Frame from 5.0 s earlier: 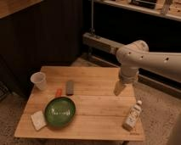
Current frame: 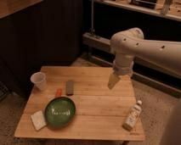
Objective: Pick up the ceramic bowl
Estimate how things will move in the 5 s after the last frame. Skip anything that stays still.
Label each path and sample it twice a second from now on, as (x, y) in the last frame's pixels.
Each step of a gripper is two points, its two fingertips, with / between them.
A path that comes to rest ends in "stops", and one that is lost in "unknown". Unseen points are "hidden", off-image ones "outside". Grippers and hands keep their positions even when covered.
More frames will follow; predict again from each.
robot's right gripper: (127, 77)/(111, 89) (112, 76)/(96, 85) (102, 81)/(86, 87) (95, 84)/(78, 91) (93, 87)/(77, 97) (92, 89)/(78, 99) (89, 91)/(75, 102) (86, 92)/(72, 103) (85, 93)/(71, 104) (84, 94)/(70, 106) (84, 95)/(70, 106)

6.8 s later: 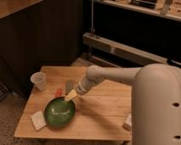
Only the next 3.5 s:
green ceramic bowl: (60, 112) (60, 112) (60, 112) (61, 110) (63, 109) (64, 109) stops
robot's right gripper: (78, 95)/(65, 102) (76, 97)/(66, 103) (73, 100)/(69, 102) (73, 101)/(72, 101) (74, 98)/(73, 99) (75, 99)/(74, 99) stops

